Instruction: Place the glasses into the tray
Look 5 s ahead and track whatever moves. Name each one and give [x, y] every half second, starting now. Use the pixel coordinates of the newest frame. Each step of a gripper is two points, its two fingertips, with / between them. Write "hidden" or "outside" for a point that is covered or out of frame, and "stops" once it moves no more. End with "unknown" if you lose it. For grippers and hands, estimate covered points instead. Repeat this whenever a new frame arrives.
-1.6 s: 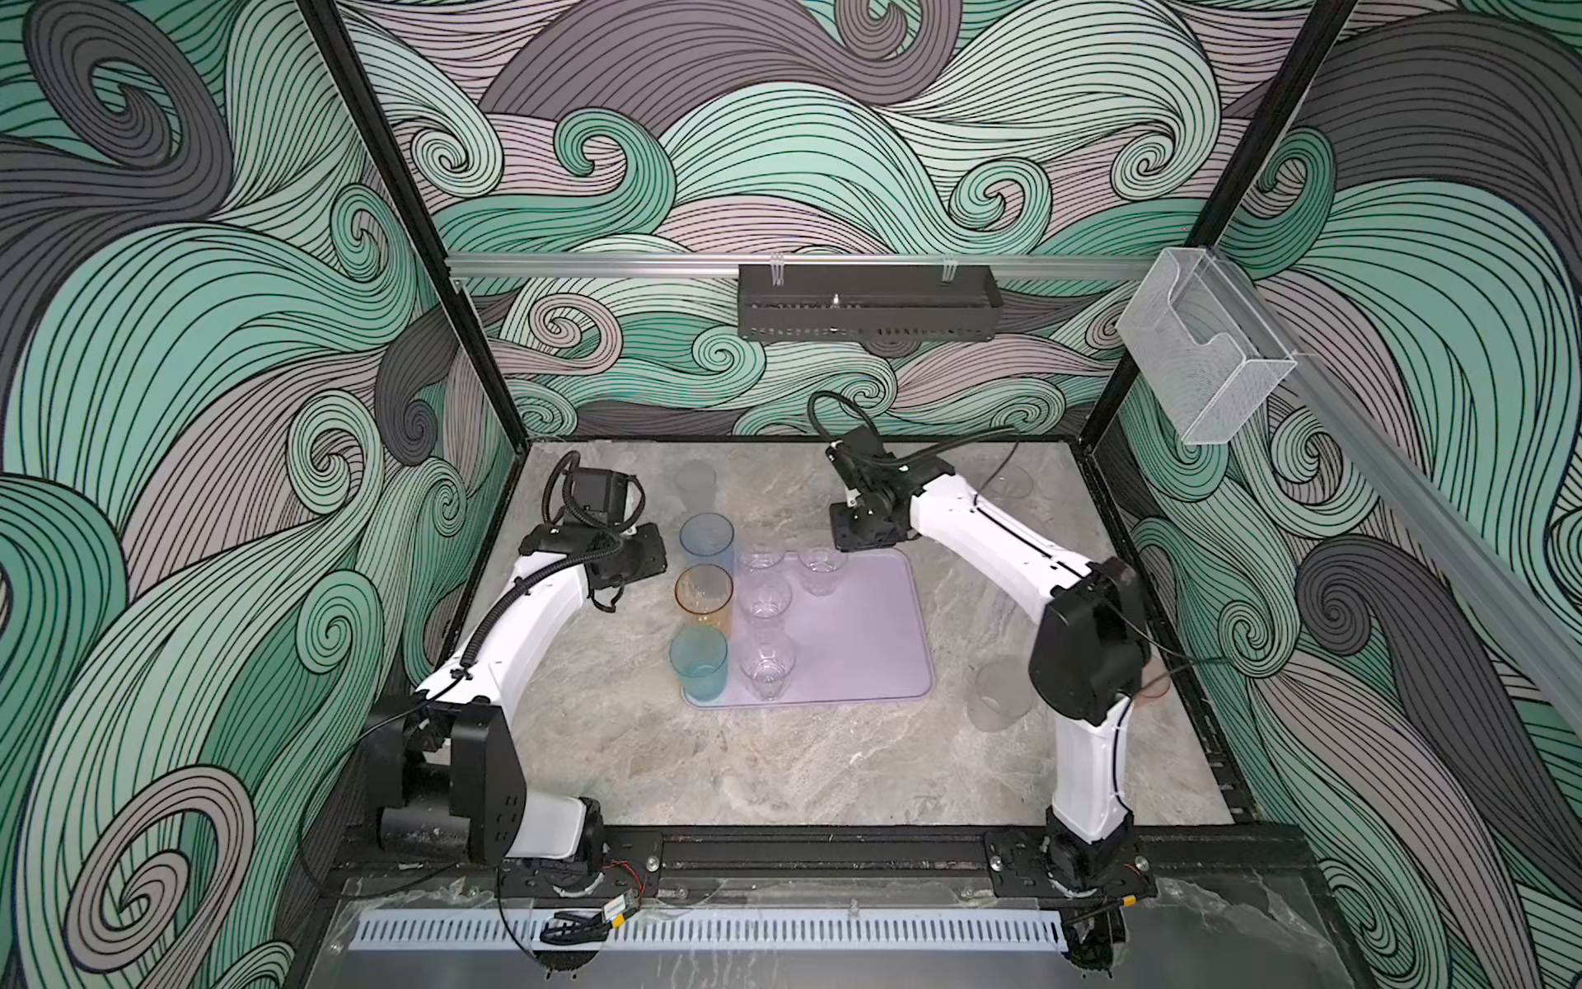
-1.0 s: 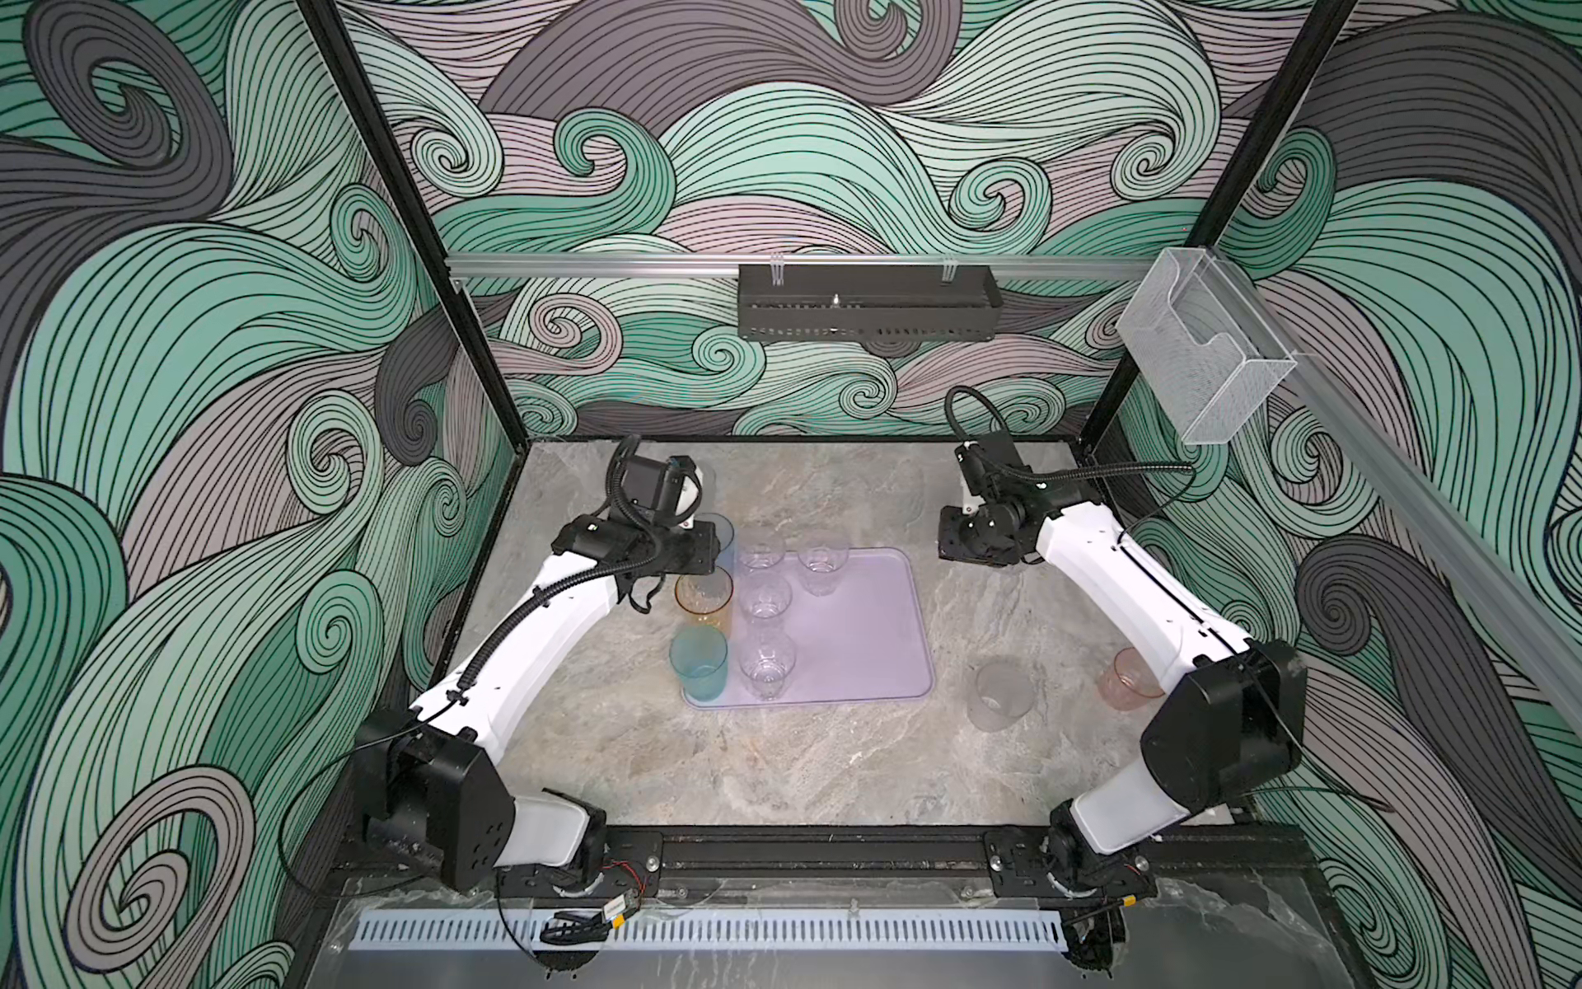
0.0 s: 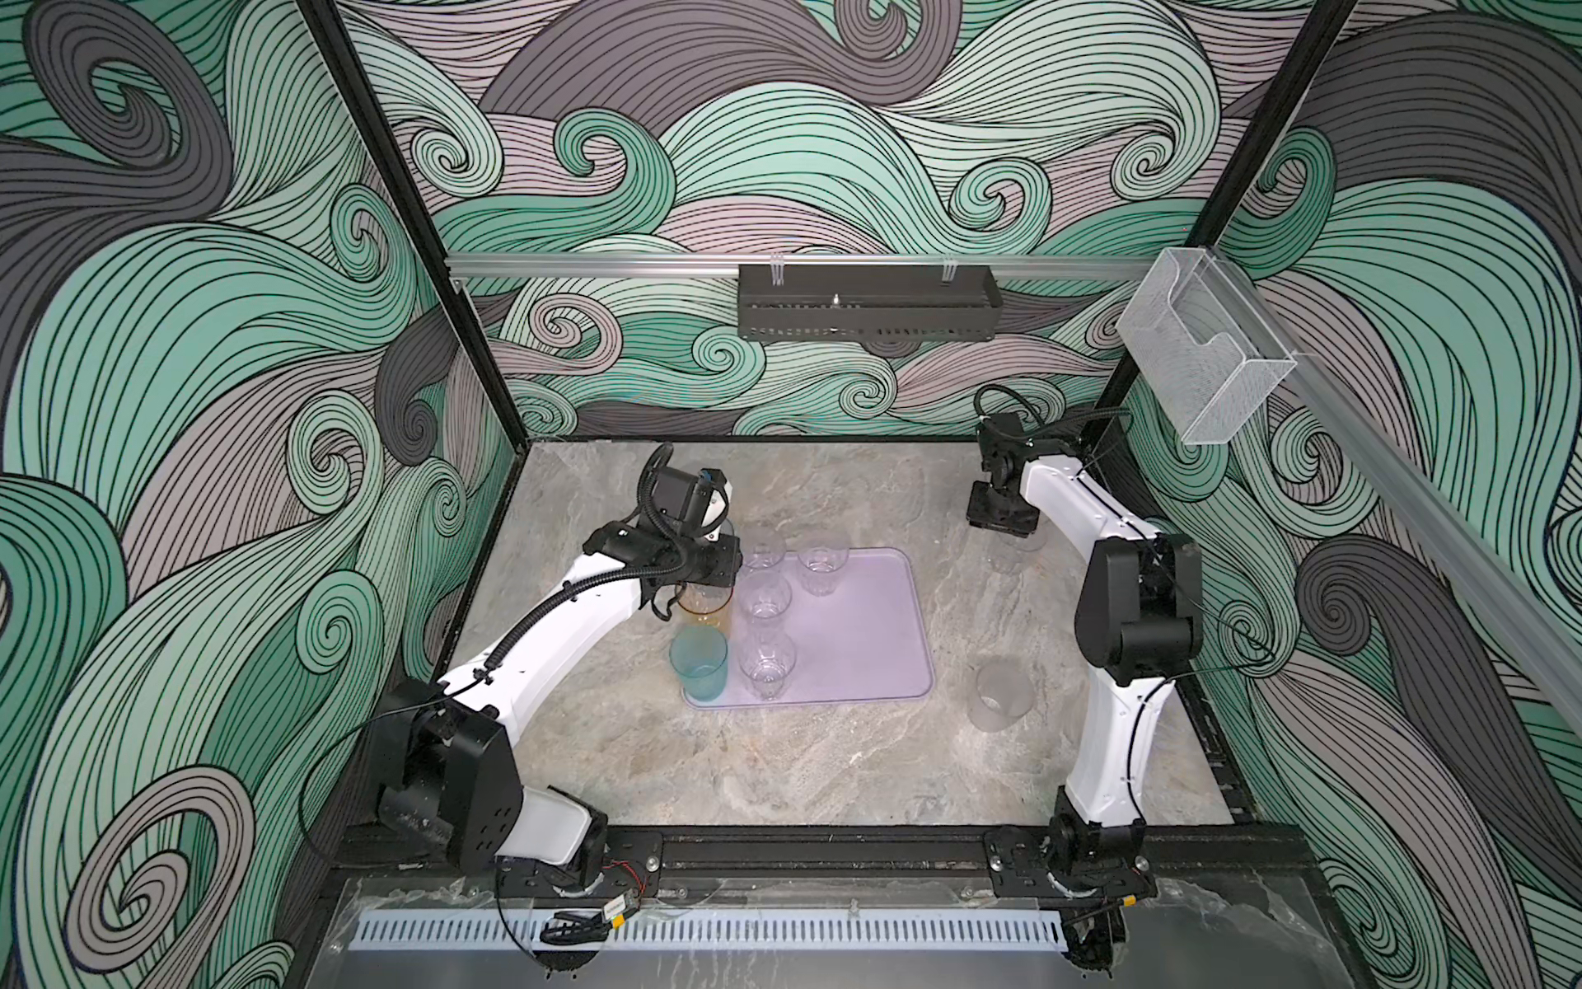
small clear glass: [1009, 549] [960, 565] [912, 582] [870, 613] [838, 620] [826, 620] stops
robot's left gripper: [720, 559]/[742, 561] [719, 561]/[741, 564] [668, 547]/[692, 545] [651, 576]/[675, 571] [651, 584]/[674, 579] [651, 586]/[675, 581] [652, 584]/[676, 580] [653, 519]/[695, 514] [645, 482]/[684, 474] [650, 492]/[676, 482] [664, 487]/[686, 476]
robot's right gripper: [986, 522]/[1011, 528] [990, 530]/[992, 530] [909, 526]/[911, 526] [836, 618]/[838, 617] [806, 622]/[808, 621] [803, 609]/[805, 608] [795, 609]/[813, 600] [827, 531]/[852, 526] [888, 494]/[915, 497] [906, 489]/[934, 497] [889, 510]/[917, 516]

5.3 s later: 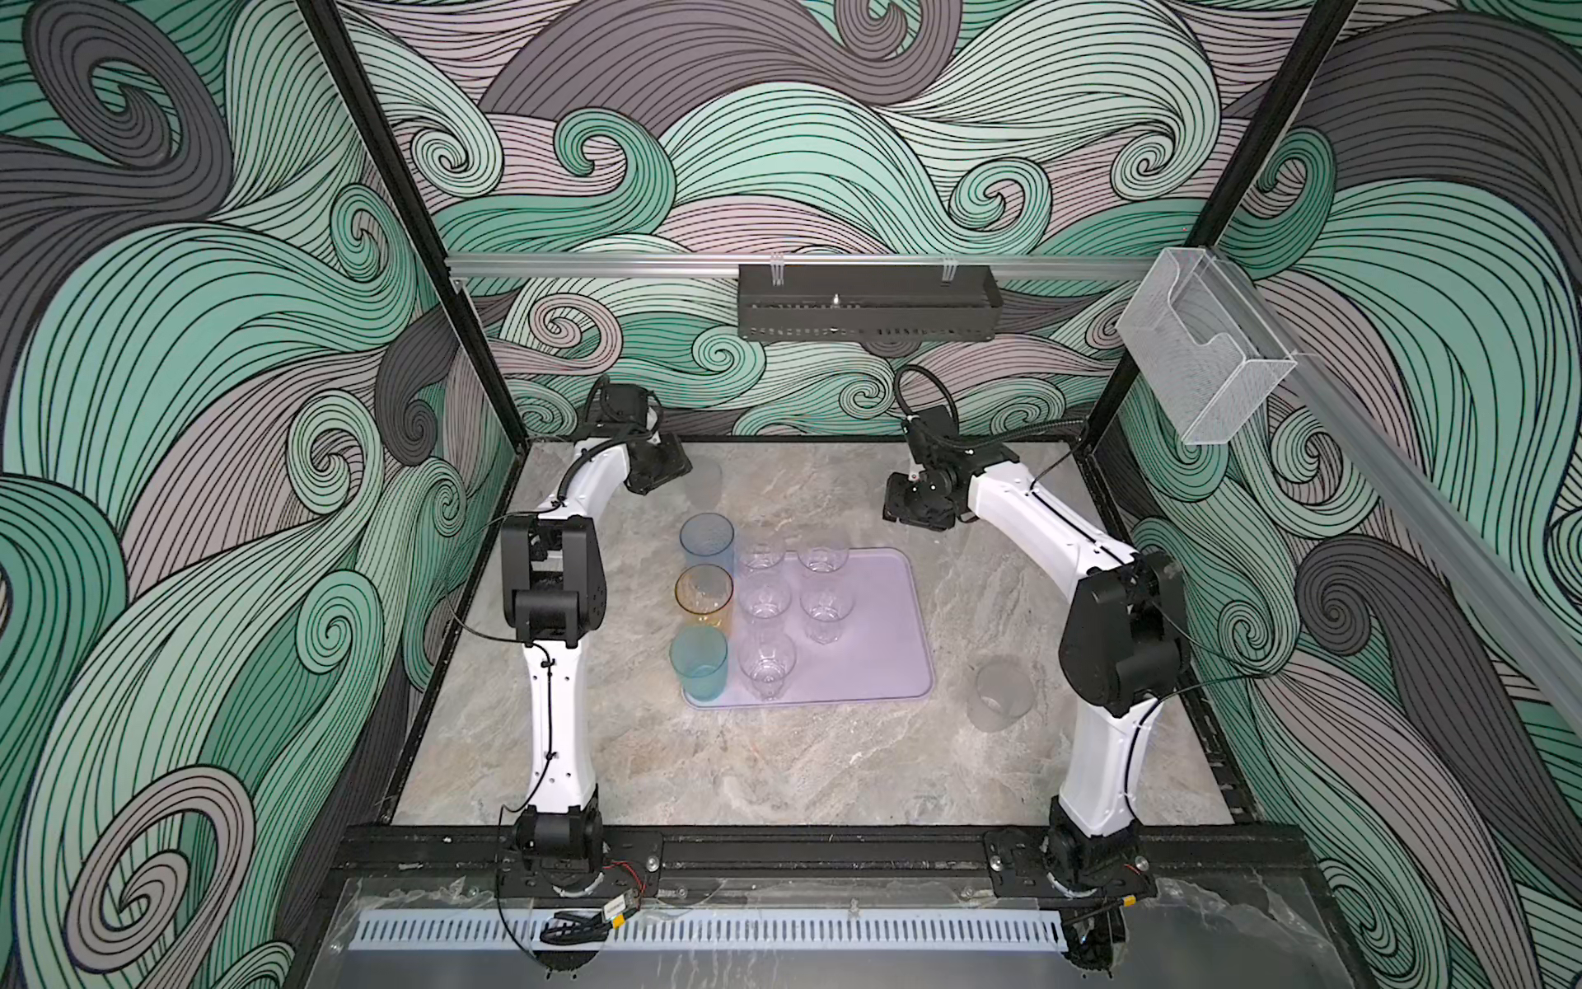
tall frosted glass: [695, 487] [695, 478] [695, 462] [711, 403] [812, 440] [913, 533] [948, 589] [949, 605] stops
robot's left gripper: [672, 476]/[693, 465] [689, 477]/[694, 475] [689, 464]/[690, 464] [692, 408]/[693, 407] [797, 439]/[799, 439] [905, 539]/[906, 540] [934, 582]/[935, 583] [928, 596]/[933, 599] [930, 573]/[949, 585] [864, 498]/[896, 513] [721, 513]/[753, 519]
robot's right gripper: [885, 511]/[913, 517] [884, 512]/[912, 518] [881, 513]/[910, 519] [883, 507]/[912, 513] [913, 492]/[945, 500] [1011, 511]/[1044, 528] [1004, 526]/[1037, 542] [1000, 526]/[1032, 541] [999, 514]/[1030, 530] [1023, 490]/[1048, 511] [1010, 485]/[1029, 502]

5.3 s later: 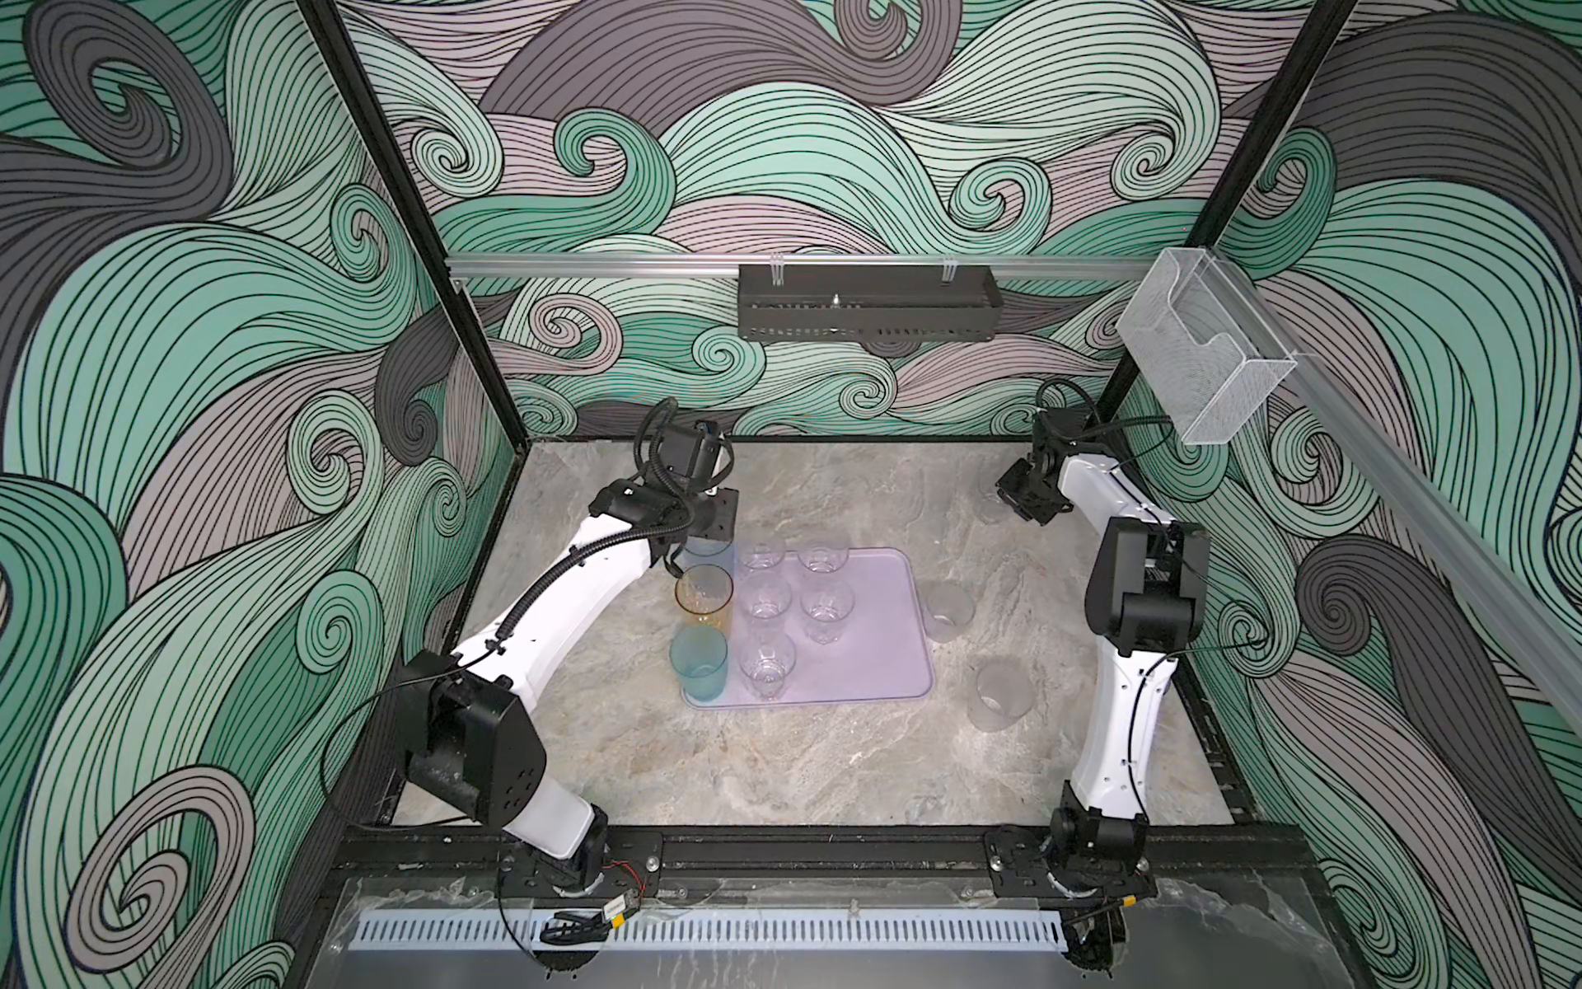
small clear glass: [994, 502] [977, 500] [920, 518] [920, 608] [913, 657] [876, 666] [836, 670] stops
robot's left gripper: [697, 505]/[730, 510] [691, 504]/[724, 505] [728, 524]/[760, 528] [724, 557]/[756, 568] [704, 558]/[738, 568] [700, 557]/[734, 567] [699, 557]/[733, 567] [699, 557]/[733, 567] [697, 556]/[731, 566] [733, 543]/[766, 555] [746, 554]/[778, 566]
robot's right gripper: [1008, 500]/[1016, 507] [988, 505]/[990, 507] [945, 526]/[948, 527] [952, 616]/[956, 616] [944, 657]/[948, 656] [899, 657]/[903, 656] [855, 666]/[859, 665] [847, 664]/[858, 662] [844, 646]/[868, 640] [941, 638]/[978, 636] [967, 696]/[1006, 693]

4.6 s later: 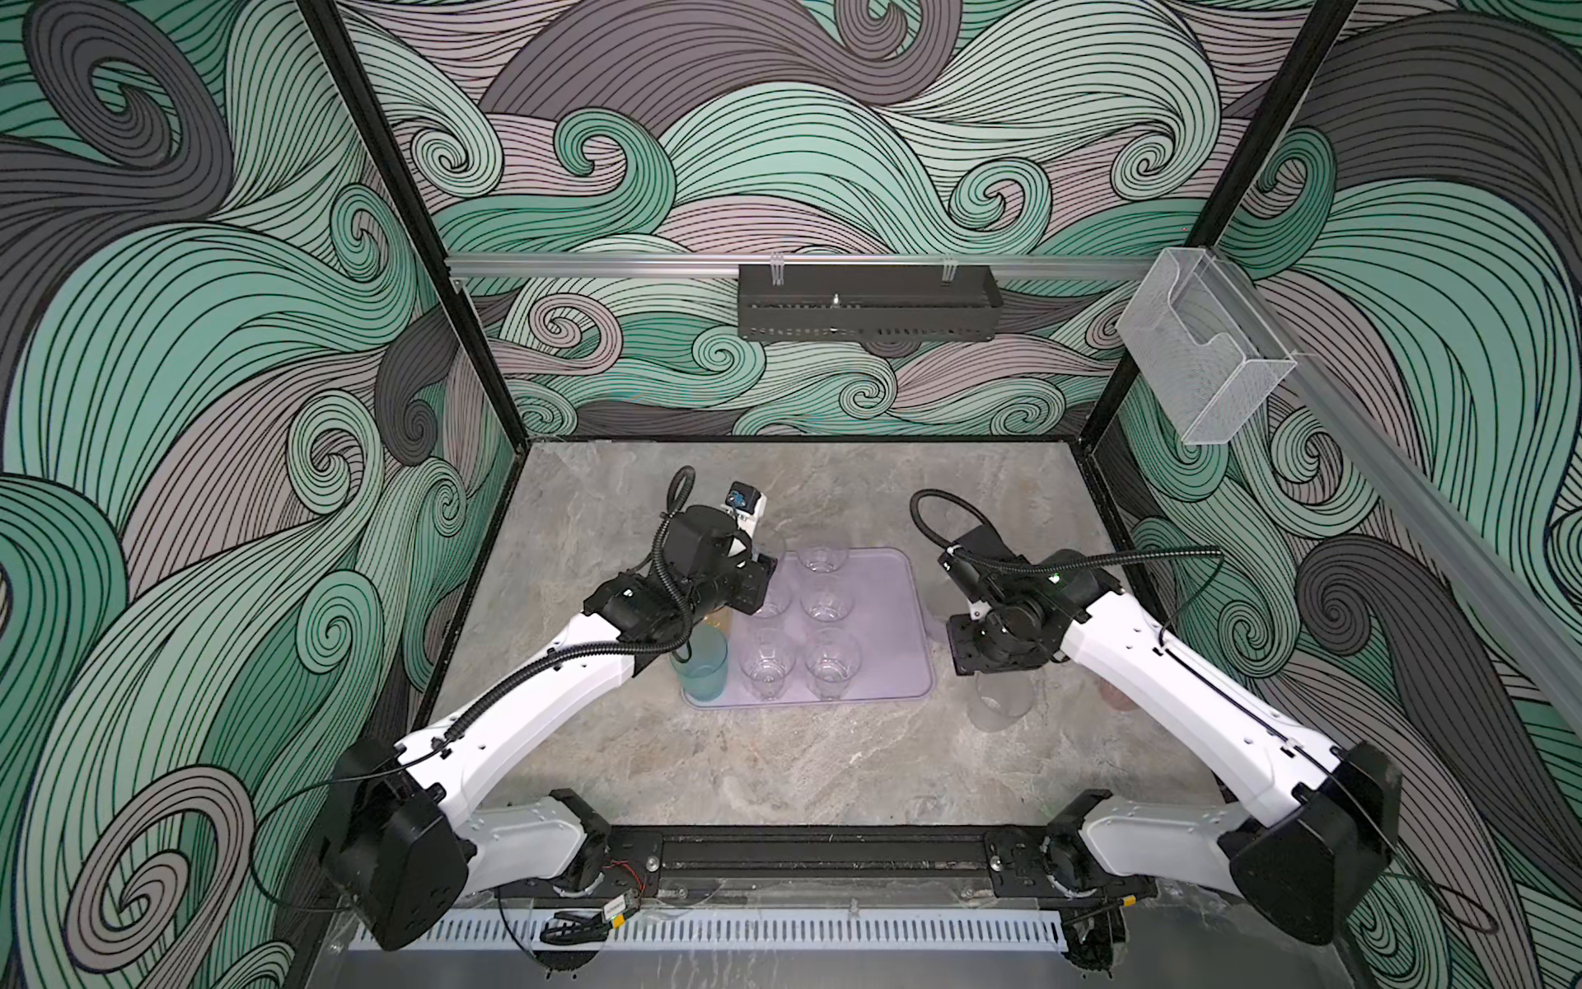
tall frosted glass: [999, 692] [992, 663] [985, 635] [979, 606] [918, 575] [878, 553] stops
robot's left gripper: [741, 550]/[774, 562] [746, 553]/[778, 566] [738, 552]/[771, 563] [730, 551]/[764, 561] [711, 556]/[745, 567] [707, 557]/[742, 568] [706, 557]/[741, 568] [705, 556]/[740, 567] [702, 556]/[739, 567] [763, 550]/[798, 569] [817, 594]/[846, 619]
robot's right gripper: [957, 659]/[996, 655] [966, 696]/[1002, 694] [979, 702]/[981, 702] [961, 597]/[964, 597] [879, 545]/[881, 544] [853, 552]/[855, 552] [861, 553]/[864, 553] [852, 554]/[871, 551] [884, 534]/[909, 531] [966, 571]/[995, 576] [960, 606]/[979, 612]

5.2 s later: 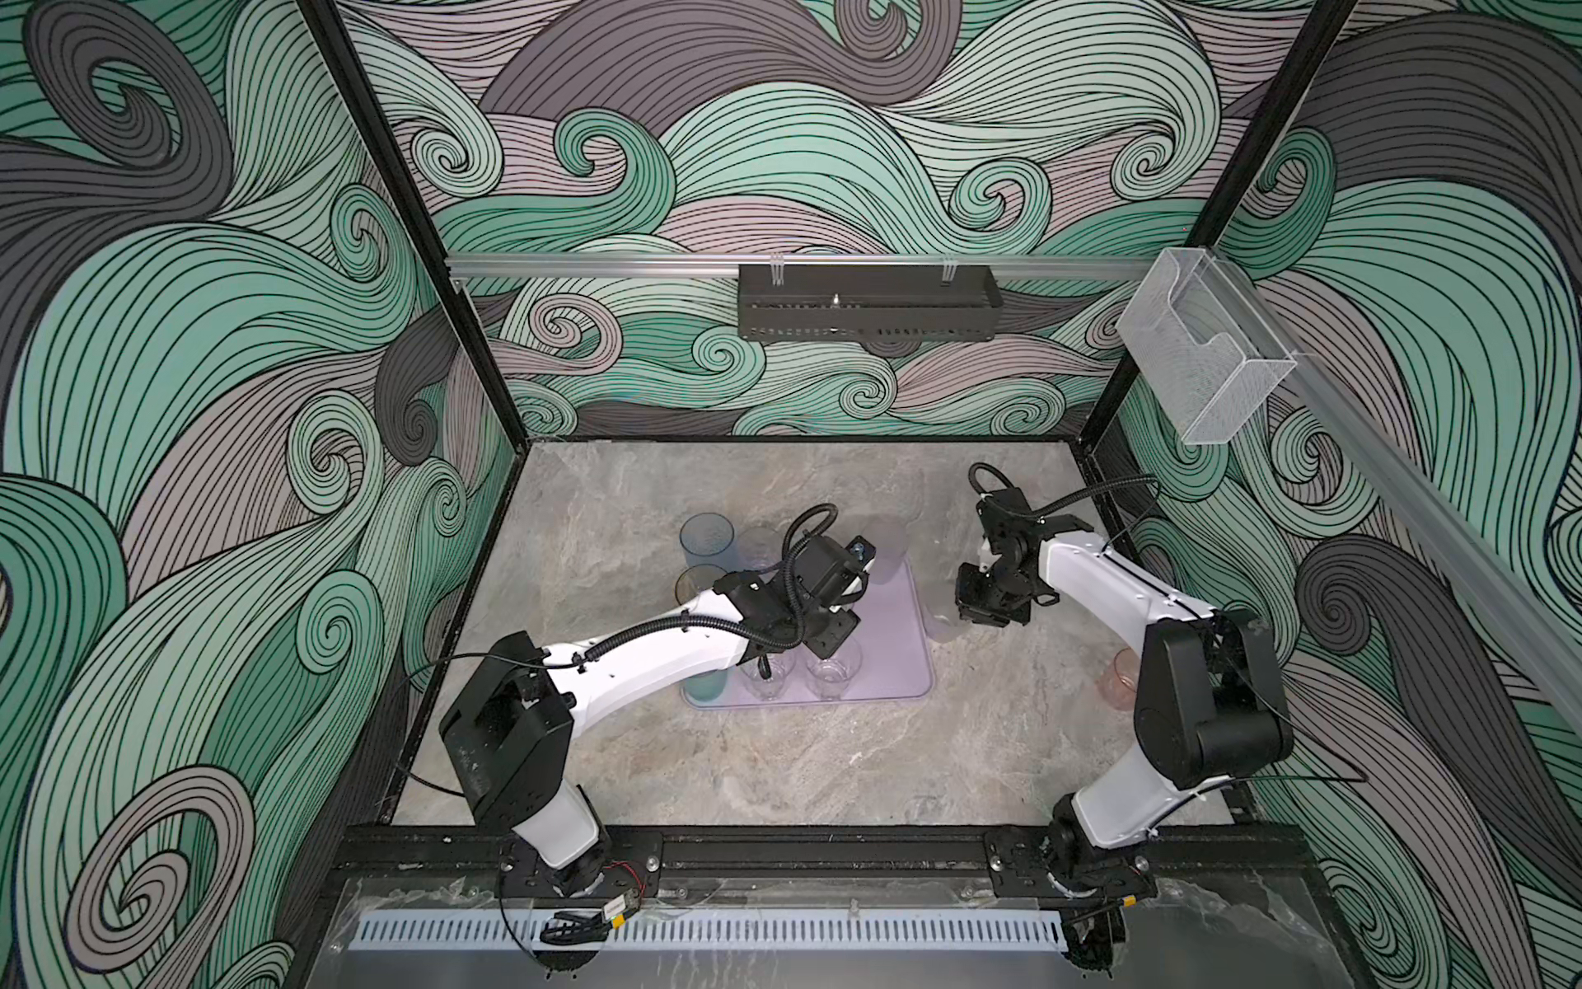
tall frosted glass: [947, 611] [942, 601] [918, 595] [895, 590] [890, 588] [890, 588] [890, 588] [890, 588] [890, 588] [890, 588] hidden
pink glass: [1132, 677] [1132, 677] [1132, 677] [1132, 677] [1132, 677] [1132, 677] [1132, 677] [1109, 668] [1086, 658] [1063, 648] [973, 658]
robot's left gripper: [817, 598]/[846, 624] [794, 569]/[829, 597] [749, 559]/[788, 584] [747, 559]/[787, 584] [747, 561]/[786, 585] [759, 568]/[797, 592] [792, 584]/[827, 610] [789, 587]/[825, 614] [788, 587]/[824, 613] [775, 580]/[811, 606] [720, 567]/[762, 584]
robot's right gripper: [962, 616]/[971, 619] [965, 607]/[967, 607] [915, 594]/[917, 594] [908, 590]/[910, 590] [904, 594]/[920, 592] [972, 575]/[998, 577] [1090, 610]/[1133, 631] [1111, 629]/[1146, 658] [1090, 651]/[1106, 667] [1041, 633]/[1043, 634] [926, 660]/[929, 660]

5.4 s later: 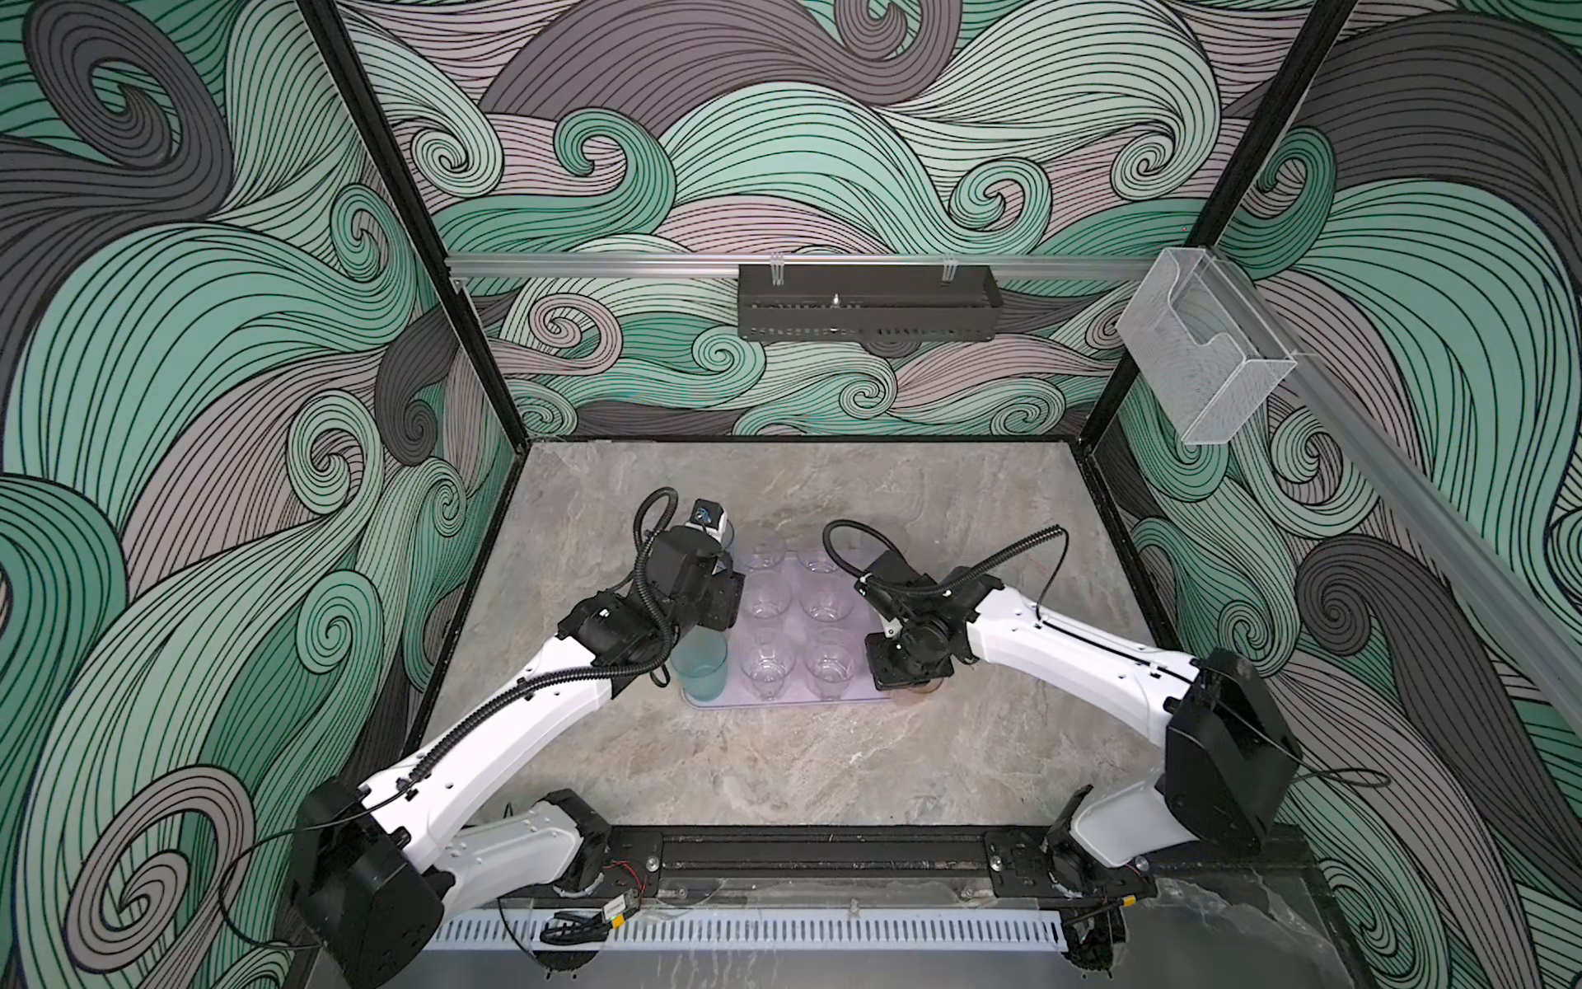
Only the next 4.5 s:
robot's left gripper: [694, 569]/[738, 580] [690, 577]/[733, 588] [690, 577]/[733, 588] [689, 576]/[732, 587] [671, 568]/[716, 577] [556, 546]/[610, 531] [502, 588]/[550, 558] [519, 611]/[564, 588] [514, 602]/[558, 574] [532, 595]/[578, 572]
robot's right gripper: [886, 678]/[889, 678] [877, 675]/[880, 674] [874, 670]/[877, 669] [868, 671]/[885, 667] [880, 633]/[905, 626] [1019, 533]/[1057, 545] [1040, 544]/[1079, 558] [1035, 560]/[1075, 570] [1012, 559]/[1057, 567] [1003, 561]/[1050, 567]

